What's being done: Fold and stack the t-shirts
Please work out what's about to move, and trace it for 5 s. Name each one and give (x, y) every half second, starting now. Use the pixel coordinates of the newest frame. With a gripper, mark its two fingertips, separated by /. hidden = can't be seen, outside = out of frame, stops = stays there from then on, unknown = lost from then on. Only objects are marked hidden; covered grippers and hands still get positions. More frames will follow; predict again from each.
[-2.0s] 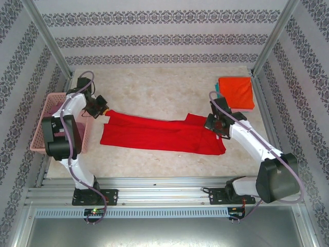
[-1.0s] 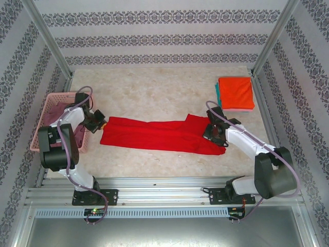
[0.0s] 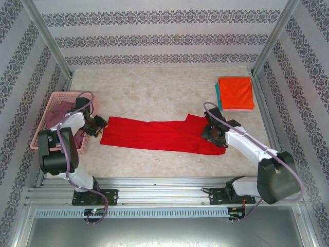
robot's left gripper: (101, 132)/(106, 127) (103, 122)/(111, 115) (123, 127)/(131, 121) (123, 136)/(131, 130) (123, 135)/(131, 129) (123, 135)/(131, 129) (123, 129)/(132, 123) (124, 127)/(134, 121) (124, 127)/(134, 120) (125, 126)/(134, 120) (126, 131)/(135, 125)
robot's right gripper: (205, 135)/(213, 139) (192, 120)/(203, 123) (183, 109)/(190, 110) (186, 115)/(189, 116) (188, 118)/(188, 118) (192, 116)/(192, 116) (197, 120)/(197, 120) (196, 133)/(196, 133) (188, 138)/(191, 139) (194, 126)/(199, 128) (191, 132)/(199, 135)

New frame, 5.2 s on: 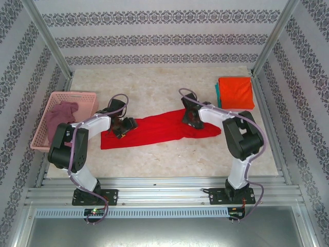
red t-shirt: (161, 128) (155, 123) (154, 122) (153, 121) (155, 121) (156, 121) (157, 121) (166, 116) (177, 113) stops
robot's left gripper: (126, 134)/(135, 128) (129, 139)/(139, 133) (115, 135)/(130, 126) (121, 139)/(135, 131) (139, 148)/(153, 143) (124, 134)/(141, 131) (118, 131)/(135, 128) (121, 131)/(137, 128) (128, 126)/(144, 124) (135, 119)/(150, 121) (125, 121)/(142, 126)
robot's right gripper: (187, 121)/(196, 125) (173, 97)/(187, 103) (180, 101)/(194, 106) (177, 103)/(187, 108) (173, 90)/(182, 94) (171, 99)/(183, 103) (145, 122)/(157, 123) (156, 116)/(167, 118) (166, 113)/(179, 110) (174, 156)/(179, 140) (172, 162)/(174, 151)

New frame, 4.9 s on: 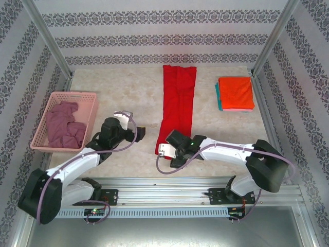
red t-shirt: (177, 113) (177, 113) (176, 113) (177, 114) (178, 115) (178, 108) (178, 105) (178, 103) stops
robot's left gripper: (127, 122)/(143, 127) (122, 125)/(139, 130) (121, 125)/(138, 130) (122, 127)/(138, 131) (122, 123)/(139, 128) (124, 119)/(141, 126) (134, 120)/(147, 132) stops
robot's right gripper: (173, 163)/(175, 151) (170, 158)/(172, 147) (171, 158)/(172, 148) (170, 151)/(170, 151) (176, 155)/(176, 155) (178, 135)/(178, 134) (179, 118)/(179, 118) (178, 110)/(178, 110) stops

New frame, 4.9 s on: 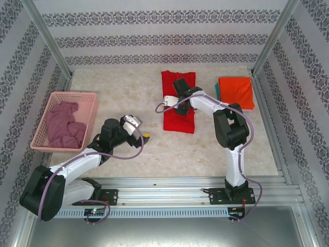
robot's left gripper: (136, 120)/(148, 133) (136, 120)/(148, 133) (136, 120)/(148, 133) (141, 118)/(153, 130) (157, 114)/(167, 118) (166, 117)/(167, 117) (163, 121)/(164, 121) (141, 114)/(155, 117) (126, 117)/(142, 122) stops
robot's right gripper: (179, 109)/(179, 109) (179, 109)/(179, 109) (179, 112)/(180, 109) (178, 106)/(185, 96) (180, 108)/(190, 108) (175, 106)/(181, 108) (177, 101)/(184, 102) (180, 113)/(189, 104) (177, 133)/(179, 124) (178, 131)/(180, 122) (177, 130)/(178, 124)

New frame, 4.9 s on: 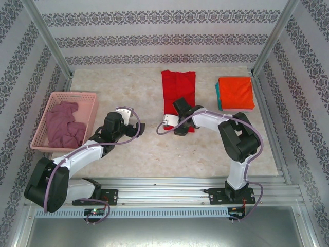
red t-shirt: (179, 101) (178, 107) (177, 113) (176, 118) (176, 118) (177, 119) (175, 119) (173, 119) (172, 118) (172, 117) (171, 114)
robot's left gripper: (125, 118)/(142, 123) (123, 119)/(139, 121) (137, 115)/(148, 112) (153, 108)/(157, 106) (158, 105)/(161, 104) (160, 106)/(160, 106) (157, 117)/(157, 117) stops
robot's right gripper: (177, 131)/(179, 124) (178, 128)/(178, 128) (175, 145)/(175, 144) (176, 146)/(176, 146) (176, 146)/(176, 146) (177, 147)/(177, 147) (176, 135)/(176, 135) (175, 117)/(175, 117) (172, 110)/(172, 110) (169, 103)/(169, 103) (169, 102)/(169, 102)

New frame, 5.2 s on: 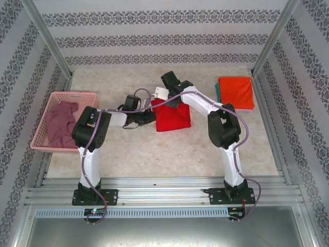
robot's left gripper: (156, 119)/(156, 119) (156, 119)/(156, 119) (151, 120)/(154, 118) (148, 109)/(155, 106) (157, 113)/(157, 113) (157, 110)/(157, 110) (150, 121)/(155, 120) (149, 119)/(158, 116) (151, 118)/(158, 116) stops
robot's right gripper: (171, 100)/(171, 100) (171, 101)/(172, 99) (172, 97)/(181, 87) (181, 93)/(192, 94) (181, 104)/(186, 105) (181, 102)/(181, 102) (177, 106)/(183, 107) (179, 107)/(192, 109) (175, 111)/(187, 113) (171, 114)/(181, 115) (171, 115)/(174, 115)

